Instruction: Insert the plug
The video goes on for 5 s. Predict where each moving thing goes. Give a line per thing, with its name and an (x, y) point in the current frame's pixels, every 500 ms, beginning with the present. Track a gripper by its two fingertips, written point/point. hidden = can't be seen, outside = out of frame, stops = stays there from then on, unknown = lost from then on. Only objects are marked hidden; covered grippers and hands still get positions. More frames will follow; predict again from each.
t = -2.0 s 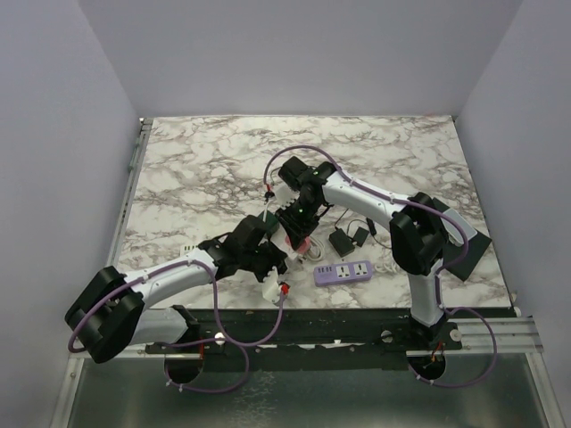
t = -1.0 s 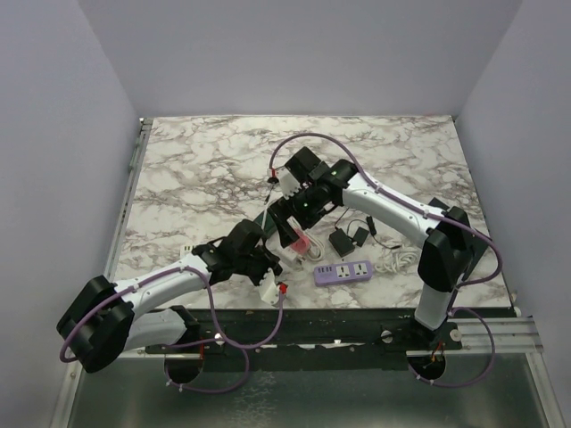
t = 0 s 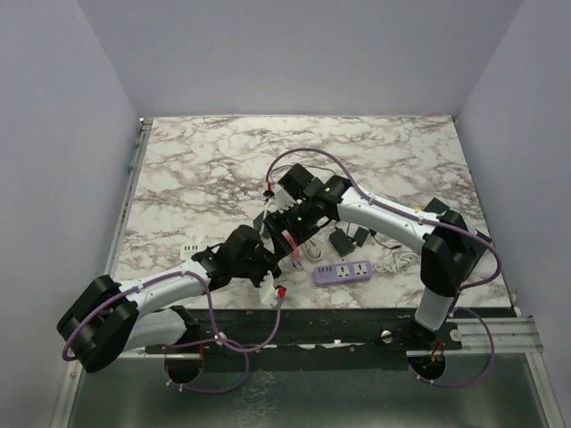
robot's left gripper: (280, 259)/(278, 263) (281, 256)/(279, 260) (293, 235)/(285, 247) (306, 226)/(284, 247) (300, 240)/(288, 250) (291, 247)/(287, 251) (288, 251)/(281, 260) (289, 244)/(273, 269) (254, 199)/(268, 232) (235, 187)/(258, 212) (264, 209)/(271, 238)
robot's right gripper: (276, 258)/(294, 246) (277, 256)/(299, 242) (306, 225)/(331, 217) (317, 238)/(340, 232) (320, 235)/(340, 231) (312, 238)/(330, 235) (305, 239)/(323, 237) (301, 237)/(322, 235) (275, 242)/(300, 228) (300, 259)/(324, 240) (297, 266)/(313, 240)

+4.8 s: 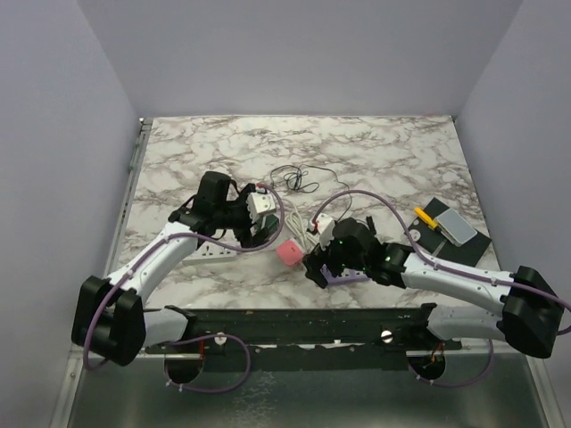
pink and white cube plug: (289, 252) (289, 252) (289, 251) (289, 249) (286, 247) (281, 243) (279, 239) (280, 234) (277, 231) (265, 237) (256, 244)
robot's left gripper: (261, 210)/(269, 239) (263, 205)/(271, 233) (261, 208)/(268, 237) (260, 214)/(266, 243) (265, 212)/(266, 244) (269, 213)/(267, 249) (270, 223)/(266, 256) (272, 225)/(269, 246) (268, 215)/(268, 237) (245, 215)/(245, 237) (244, 230)/(241, 252)
robot's right gripper: (306, 273)/(324, 249) (292, 271)/(306, 245) (285, 265)/(302, 240) (290, 262)/(301, 246) (278, 251)/(287, 231) (276, 256)/(282, 234) (274, 254)/(280, 231) (272, 246)/(278, 222) (287, 259)/(299, 221) (310, 254)/(326, 219) (288, 248)/(304, 212)

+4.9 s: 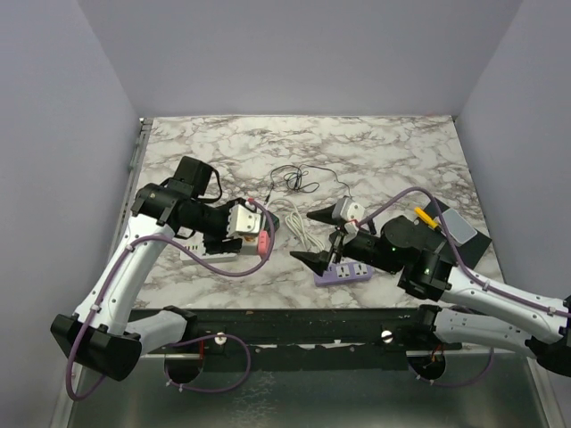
pink and white cube plug: (255, 243) (263, 252) (271, 262) (271, 263) (270, 262) (270, 257) (270, 251) (273, 252) (275, 252) (276, 247) (277, 243)
robot's left gripper: (243, 227)/(240, 250) (254, 243)/(246, 265) (262, 245)/(254, 268) (254, 245)/(250, 267) (255, 246)/(250, 268) (253, 244)/(248, 266) (258, 236)/(254, 259) (260, 236)/(255, 259) (259, 236)/(255, 259) (257, 230)/(255, 255) (260, 215)/(267, 254)
robot's right gripper: (291, 251)/(306, 215) (285, 254)/(298, 218) (281, 258)/(291, 222) (278, 257)/(288, 219) (265, 270)/(264, 233) (259, 266)/(261, 230) (269, 257)/(275, 218) (263, 265)/(265, 229) (259, 256)/(259, 232) (257, 249)/(259, 228) (268, 245)/(273, 225)

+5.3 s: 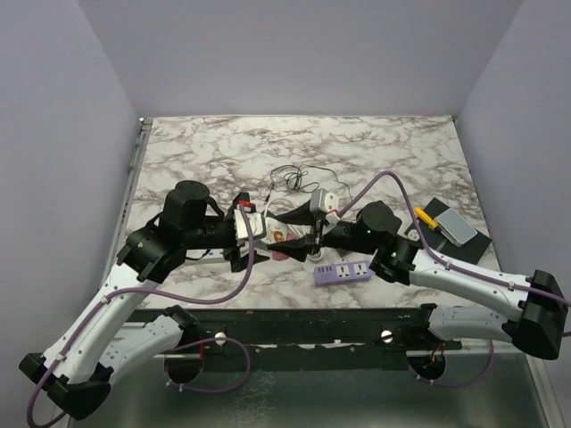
pink and white cube plug: (277, 240) (277, 243) (277, 244) (281, 242) (292, 234) (303, 226) (313, 218) (319, 211) (322, 207) (324, 209) (312, 219)
white power strip: (209, 251) (209, 251) (209, 251) (209, 251) (209, 251) (209, 251) (209, 251) (217, 252) (236, 257) (245, 261) (244, 261)
robot's left gripper: (265, 221)/(270, 258) (269, 228)/(270, 250) (266, 231)/(267, 253) (266, 228)/(267, 250) (263, 216)/(267, 254) (240, 216)/(244, 249) (216, 228)/(215, 257) (217, 242)/(217, 253) (251, 256)/(251, 270) (257, 242)/(260, 272) (227, 168)/(246, 195)
robot's right gripper: (269, 241)/(273, 219) (270, 244)/(274, 220) (271, 250)/(274, 215) (266, 249)/(268, 223) (273, 242)/(275, 223) (305, 218)/(314, 202) (309, 214)/(320, 198) (313, 210)/(324, 194) (318, 206)/(330, 190) (320, 201)/(332, 185) (309, 223)/(310, 204)

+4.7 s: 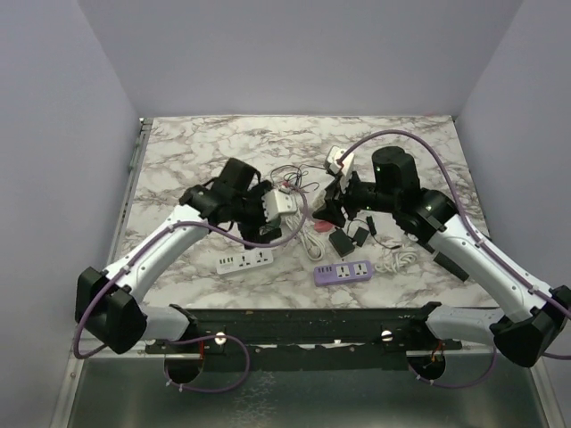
pink and white cube plug: (323, 211) (302, 225) (285, 237) (277, 252) (270, 267) (268, 265) (269, 253) stops
robot's left gripper: (263, 211)/(269, 242) (207, 165)/(232, 185) (200, 169)/(226, 183) (204, 173)/(229, 186) (206, 172)/(231, 185) (205, 174)/(230, 186) (191, 177)/(217, 186) (192, 180)/(218, 189) stops
robot's right gripper: (314, 211)/(322, 193) (297, 227)/(294, 209) (279, 238)/(273, 220) (280, 254)/(269, 236) (275, 274)/(260, 257) (270, 273)/(256, 255) (260, 256)/(253, 240) stops

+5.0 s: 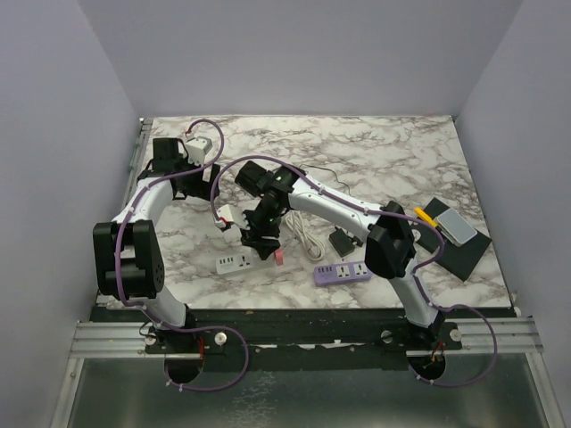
robot's left gripper: (192, 184)/(218, 192) (192, 184)/(218, 192) (192, 184)/(218, 192) (191, 184)/(217, 192) (189, 183)/(214, 191) (188, 183)/(213, 191) (186, 182)/(211, 190) (184, 182)/(210, 190) (186, 176)/(211, 184) (252, 179)/(269, 198) (261, 215)/(280, 232)
robot's right gripper: (261, 257)/(256, 243) (259, 257)/(254, 243) (262, 261)/(257, 246) (262, 263)/(258, 248) (263, 264)/(259, 249) (263, 264)/(258, 249) (265, 269)/(258, 244) (259, 264)/(254, 236) (281, 213)/(303, 188) (332, 228)/(362, 218) (339, 218)/(371, 213)

